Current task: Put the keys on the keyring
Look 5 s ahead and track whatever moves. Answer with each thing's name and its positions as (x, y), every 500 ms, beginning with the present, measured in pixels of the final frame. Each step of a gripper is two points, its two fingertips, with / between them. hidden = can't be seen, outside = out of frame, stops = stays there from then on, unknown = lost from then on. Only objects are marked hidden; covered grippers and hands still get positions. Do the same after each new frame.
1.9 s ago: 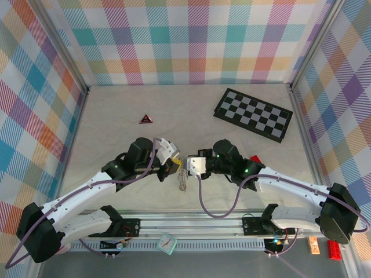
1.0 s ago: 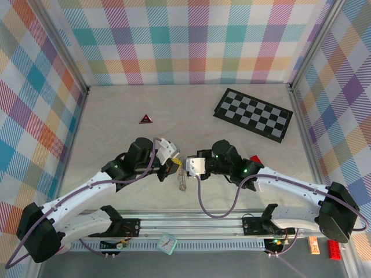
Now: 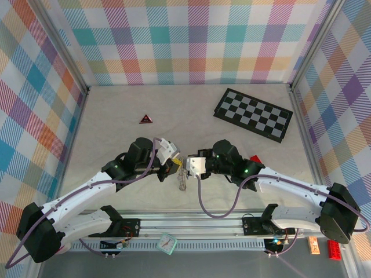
metal keyring holder with small rings: (182, 172) (182, 172) (182, 172) (181, 172) (182, 173) (183, 175) (184, 176) (184, 177) (184, 176) (186, 176) (189, 176)
robot's right gripper: (185, 161)/(185, 161) (184, 162)/(184, 162) (184, 162)/(184, 162) (184, 162)/(184, 162) (183, 165)/(183, 165) (188, 171)/(188, 165) (195, 163)/(196, 158) (188, 168)/(188, 163) (185, 167)/(185, 165) stops

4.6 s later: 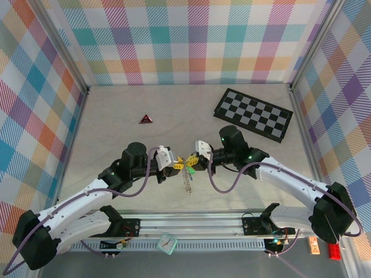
blue-headed key: (191, 178) (194, 174) (193, 175) (191, 175) (184, 182) (186, 182) (190, 179) stops
robot's right gripper: (187, 165)/(187, 164) (185, 166)/(185, 165) (192, 171)/(192, 164) (190, 170)/(190, 169) (190, 170)/(190, 170) (194, 171)/(195, 163) (192, 171)/(192, 164) (188, 169)/(188, 164) (188, 166)/(188, 166) (187, 166)/(187, 166) (189, 171)/(190, 164)

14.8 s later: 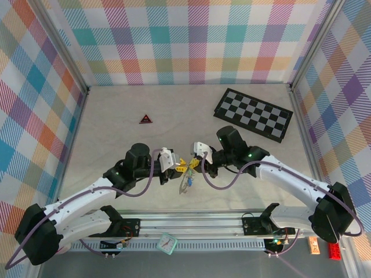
green-headed key: (190, 173) (188, 173) (188, 174) (188, 175) (187, 174) (185, 175) (188, 174) (190, 167) (189, 163) (190, 162) (191, 161)
blue-headed key: (190, 182) (188, 183) (187, 183) (188, 183) (188, 182) (184, 182) (188, 180) (190, 175) (188, 174) (189, 175) (190, 172)
robot's left gripper: (186, 165)/(187, 169) (187, 166)/(187, 167) (186, 168)/(186, 168) (186, 168)/(186, 168) (185, 168)/(185, 168) (185, 167)/(185, 167) (185, 166)/(185, 166) (185, 165)/(185, 165) (185, 163)/(185, 163) (186, 162)/(186, 162) (185, 160)/(185, 160)

